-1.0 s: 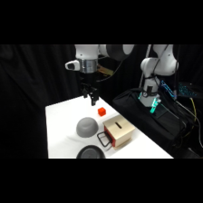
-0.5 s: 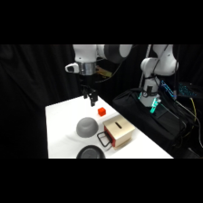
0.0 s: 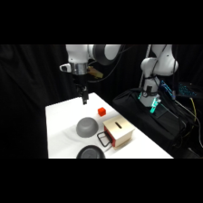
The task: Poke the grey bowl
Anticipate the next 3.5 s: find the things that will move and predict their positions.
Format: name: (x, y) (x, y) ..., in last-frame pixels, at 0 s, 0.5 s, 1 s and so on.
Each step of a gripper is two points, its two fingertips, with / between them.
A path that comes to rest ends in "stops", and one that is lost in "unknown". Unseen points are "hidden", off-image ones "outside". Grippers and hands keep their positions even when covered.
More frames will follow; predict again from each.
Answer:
gripper: (80, 96)/(85, 104) (77, 104)/(77, 105) (79, 110)/(79, 110) (83, 116)/(83, 116) (86, 120)/(86, 120) (86, 121)/(86, 121) (85, 114)/(85, 115) (82, 100)/(86, 108)

